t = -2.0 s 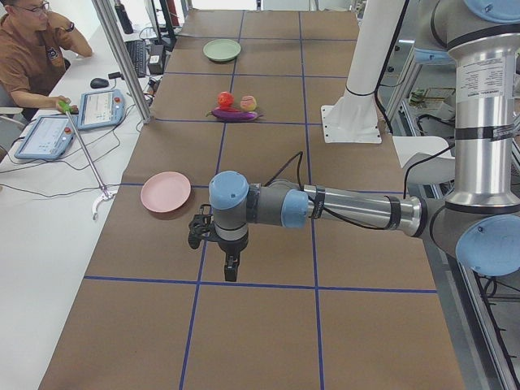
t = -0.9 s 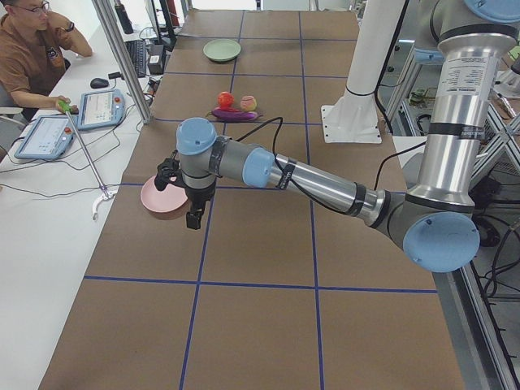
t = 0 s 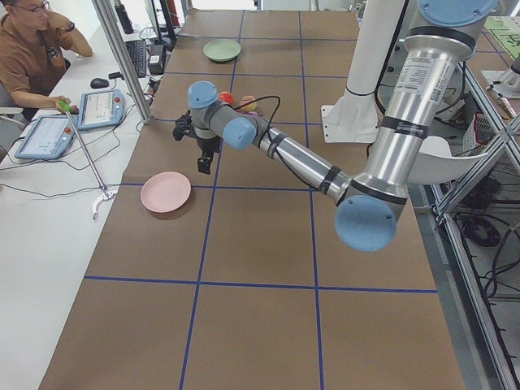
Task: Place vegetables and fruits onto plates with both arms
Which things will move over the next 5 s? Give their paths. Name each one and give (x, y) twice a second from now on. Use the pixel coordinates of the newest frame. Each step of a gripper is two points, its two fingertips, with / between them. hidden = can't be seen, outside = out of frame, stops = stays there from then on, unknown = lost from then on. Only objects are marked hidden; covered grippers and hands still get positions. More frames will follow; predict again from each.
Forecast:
robot's left gripper: (211, 166)/(218, 147) (223, 132)/(226, 116) (220, 125)/(222, 110) (221, 122)/(223, 109) (222, 121)/(224, 109) (224, 122)/(226, 111) (225, 124)/(226, 114) (226, 123)/(227, 114) (227, 123)/(229, 114) (229, 122)/(230, 116) (223, 117)/(224, 111)

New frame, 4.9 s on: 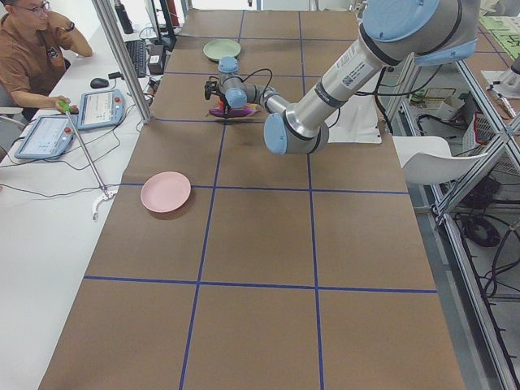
purple eggplant: (232, 112) (223, 112) (200, 132) (176, 153) (160, 169) (156, 174) (153, 179) (151, 182) stops
yellow-pink peach: (249, 103) (249, 103) (249, 103) (249, 103) (249, 103) (249, 103) (249, 103) (249, 103) (249, 103) (249, 103) (241, 91)
robot's left gripper: (226, 118)/(226, 112) (215, 120)/(215, 113) (202, 137)/(201, 130) (170, 160)/(169, 153) (153, 180)/(151, 173) (149, 188)/(147, 181) stops
robot's right gripper: (250, 9)/(249, 6) (244, 16)/(243, 13) (238, 37)/(239, 32) (240, 61)/(242, 55) (243, 74)/(244, 68) (244, 88)/(246, 80) (245, 99)/(247, 90) (245, 107)/(246, 97) (247, 110)/(248, 100) (245, 108)/(247, 99) (238, 96)/(241, 89)

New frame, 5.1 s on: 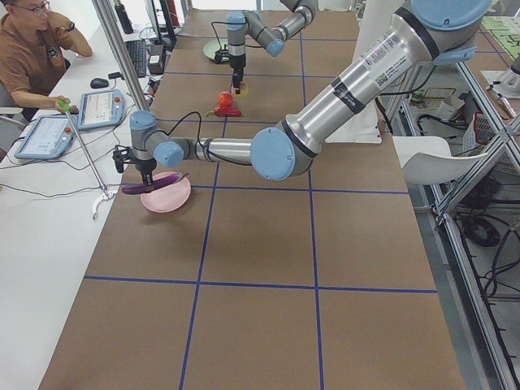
purple eggplant: (153, 184) (157, 196) stops
yellow-pink peach: (240, 89) (231, 80) (221, 69) (217, 56) (214, 43) (211, 30) (213, 33) (218, 37) (220, 40) stops
robot's left gripper: (148, 192)/(147, 186) (149, 200)/(148, 188) (146, 193)/(146, 176) (164, 148)/(162, 131) (202, 109)/(203, 93) (213, 108)/(220, 95) (219, 110)/(227, 98) (223, 112)/(231, 100) (224, 113)/(232, 102) (226, 114)/(234, 103) (228, 116)/(235, 106)
robot's right gripper: (238, 95)/(240, 88) (230, 86)/(233, 79) (218, 73)/(222, 67) (206, 48)/(208, 41) (208, 36)/(208, 28) (210, 35)/(209, 26) (212, 38)/(212, 30) (218, 43)/(217, 35) (223, 47)/(223, 38) (224, 47)/(223, 38) (219, 42)/(219, 33)

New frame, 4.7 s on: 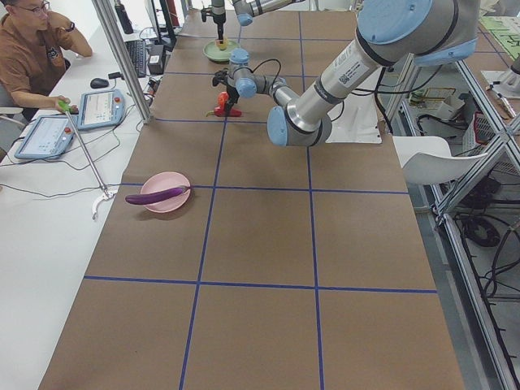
red chili pepper: (226, 112) (226, 112) (226, 112) (226, 110) (219, 107) (202, 112) (184, 121) (174, 131) (165, 140) (163, 144) (162, 148)
round red fruit: (225, 100) (225, 100) (225, 100) (226, 97) (224, 93) hidden hidden hidden (225, 86) stops
robot's left gripper: (227, 115)/(235, 104) (229, 116)/(235, 107) (230, 117)/(236, 108) (232, 117)/(236, 111) (229, 112)/(230, 109) (214, 113)/(215, 110) (192, 126)/(193, 121) (179, 139)/(180, 134) (176, 143)/(177, 139) (173, 150)/(173, 145) (173, 152)/(174, 147)
robot's right gripper: (222, 45)/(222, 36) (218, 40)/(218, 31) (216, 37)/(216, 29) (214, 37)/(215, 29) (214, 39)/(215, 32) (219, 54)/(222, 47) (225, 73)/(227, 65) (224, 80)/(226, 71) (221, 85)/(224, 76) (224, 91)/(226, 81) (225, 92)/(227, 82)

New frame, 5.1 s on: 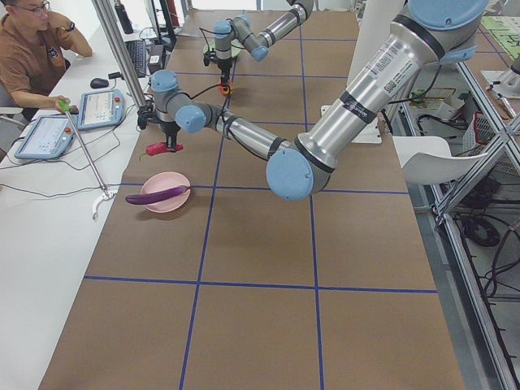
red chili pepper: (162, 149) (160, 156) (158, 164) (157, 171) (154, 177) (157, 181) (159, 186) stops
round red fruit: (226, 87) (219, 78) (213, 68) (207, 60) (206, 57) (207, 50) (209, 43) (211, 41) (215, 44) (219, 48) (219, 50)
robot's left gripper: (173, 152)/(174, 147) (174, 163)/(175, 158) (175, 169)/(174, 164) (168, 172)/(167, 168) (165, 178)/(165, 174) (161, 183)/(161, 170) (160, 173)/(160, 158) (162, 168)/(162, 153) (162, 168)/(162, 152) (161, 166)/(161, 151) (162, 160)/(163, 145)
robot's right gripper: (225, 92)/(227, 82) (220, 87)/(222, 78) (212, 75)/(215, 67) (206, 64)/(210, 57) (205, 61)/(209, 53) (205, 55)/(207, 48) (208, 45)/(208, 37) (217, 45)/(216, 37) (222, 47)/(221, 38) (222, 48)/(221, 38) (218, 42)/(218, 33)

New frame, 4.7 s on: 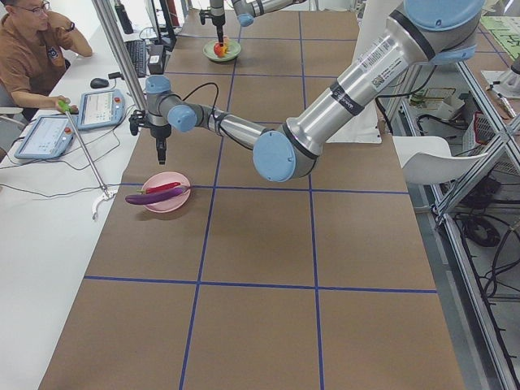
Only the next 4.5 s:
robot's left gripper: (162, 164)/(162, 148) (159, 161)/(162, 145) (165, 184)/(173, 165) (187, 214)/(193, 191) (205, 240)/(208, 214) (216, 259)/(222, 232) (215, 282)/(224, 254) (230, 287)/(235, 258) stops
robot's right gripper: (221, 47)/(220, 38) (216, 33)/(216, 26) (220, 15)/(221, 9) (237, 11)/(238, 6) (245, 13)/(247, 8) (249, 14)/(251, 9) (254, 9)/(255, 4) (259, 6)/(260, 1) stops

